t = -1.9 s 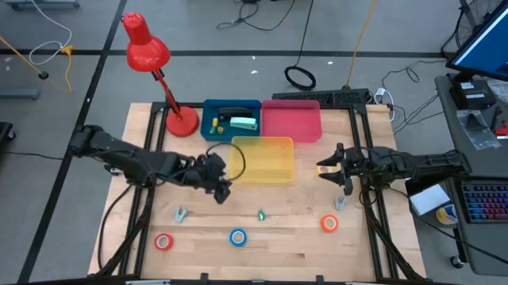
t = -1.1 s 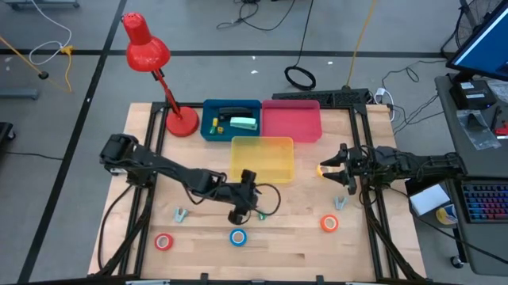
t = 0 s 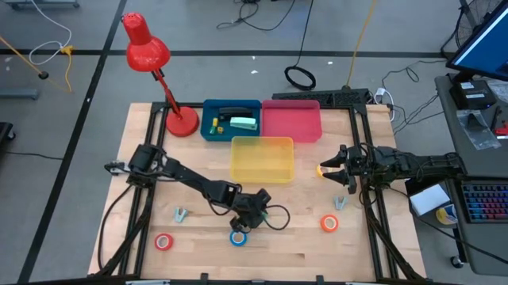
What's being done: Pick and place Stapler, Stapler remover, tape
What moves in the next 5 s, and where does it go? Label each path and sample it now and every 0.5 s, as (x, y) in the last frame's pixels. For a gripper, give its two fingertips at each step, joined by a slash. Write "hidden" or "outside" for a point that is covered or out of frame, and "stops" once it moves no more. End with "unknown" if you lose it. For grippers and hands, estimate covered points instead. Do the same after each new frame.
small green stapler: (261, 215) hidden hidden hidden (216, 118) (214, 119) (213, 120) (213, 118) stops
robot's left gripper: (269, 213)/(261, 221) (269, 210)/(261, 218) (264, 213)/(262, 216) (269, 179)/(268, 182) (233, 107)/(234, 110) (216, 107)/(218, 110) (216, 113)/(218, 115) (214, 112)/(218, 116) (211, 107)/(218, 113) (214, 144)/(218, 152) (196, 178)/(203, 184)

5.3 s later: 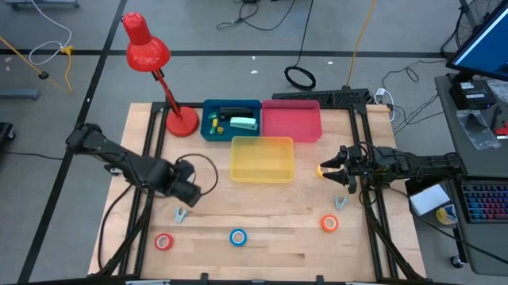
light blue staple remover: (180, 215) (180, 215) hidden hidden hidden hidden (201, 208) (217, 197) hidden hidden hidden
robot's left gripper: (178, 185)/(186, 190) (168, 202)/(177, 206) (172, 207)/(180, 211) (174, 209)/(182, 213) (179, 209)/(181, 210) (180, 209)/(181, 210) (204, 206)/(205, 207) (226, 182)/(227, 183) (245, 157)/(246, 158) (258, 145)/(259, 146) (254, 148)/(255, 150)

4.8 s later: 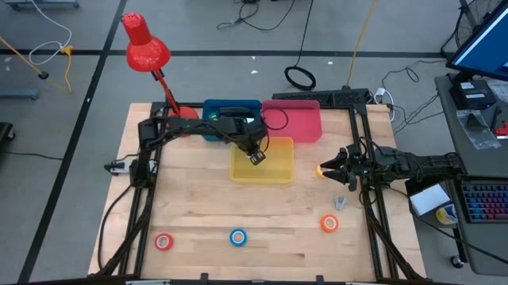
robot's left gripper: (254, 147)/(255, 149) (254, 147)/(256, 151) (250, 154)/(252, 159) (202, 187)/(204, 193) (163, 216)/(165, 222) (157, 231)/(158, 238) (160, 228)/(162, 234) (165, 237)/(166, 243) (166, 236)/(166, 237) (168, 217)/(168, 217) (171, 235)/(171, 236)

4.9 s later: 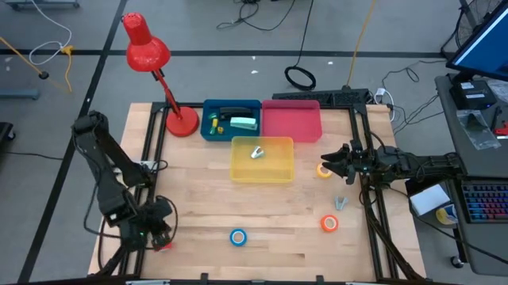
red tape roll: (164, 245) (164, 245) (164, 245) (164, 245) (164, 244) (163, 240) (163, 238) (167, 234) (167, 231) (176, 224) (205, 205)
robot's left gripper: (171, 230)/(172, 231) (164, 249)/(164, 249) (161, 246)/(164, 254) (156, 246)/(160, 257) (158, 243)/(162, 254) (156, 239)/(161, 250) (153, 236)/(158, 247) (157, 230)/(161, 241) (153, 229)/(157, 235) (166, 227)/(169, 231) (207, 201)/(209, 204)
robot's right gripper: (321, 163)/(321, 157) (321, 163)/(321, 157) (321, 163)/(321, 157) (321, 163)/(321, 157) (321, 163)/(321, 157) (321, 163)/(321, 157) (321, 163)/(321, 157) (321, 163)/(321, 157) (321, 163)/(321, 157) (321, 163)/(321, 157) (324, 147)/(322, 143)

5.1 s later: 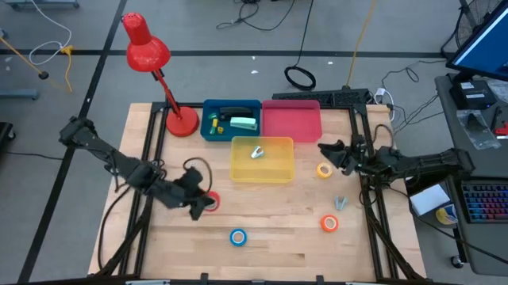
red tape roll: (210, 201) (236, 194) (244, 188) (245, 183) (245, 173) (245, 165) (245, 162) (245, 157) (245, 155) stops
robot's left gripper: (215, 198)/(216, 201) (243, 189)/(245, 191) (249, 186)/(250, 189) (249, 180)/(251, 183) (248, 169)/(250, 172) (248, 160)/(250, 163) (247, 156)/(250, 159) (248, 153)/(250, 156) (249, 151)/(251, 153) stops
robot's right gripper: (319, 150)/(317, 145) (293, 174)/(290, 168) (265, 183)/(264, 171) (253, 182)/(254, 169) (252, 174)/(257, 160) (247, 168)/(254, 153) (248, 166)/(255, 153) (249, 156)/(255, 148) (249, 154)/(254, 147) (251, 152)/(253, 149) (252, 149)/(255, 146)

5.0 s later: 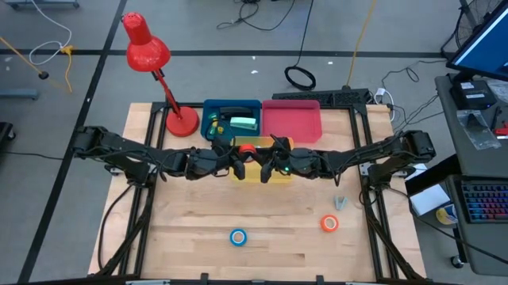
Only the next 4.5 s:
red tape roll: (247, 153) (249, 151) (251, 149) (251, 146) (245, 139) (238, 132) stops
robot's left gripper: (249, 148)/(254, 153) (249, 150)/(254, 155) (246, 148)/(253, 156) (249, 156)/(254, 164) (245, 152)/(249, 161) (217, 140)/(223, 148) (204, 124)/(213, 129) (204, 114)/(211, 119) (200, 117)/(208, 122) (203, 119)/(211, 123)
robot's right gripper: (252, 149)/(255, 146) (252, 149)/(255, 146) (252, 148)/(255, 146) (260, 139)/(262, 138) (259, 142)/(259, 142) (255, 140)/(255, 140) (254, 120)/(254, 119) (242, 120)/(242, 120) (235, 125)/(236, 123) (240, 127)/(243, 123)

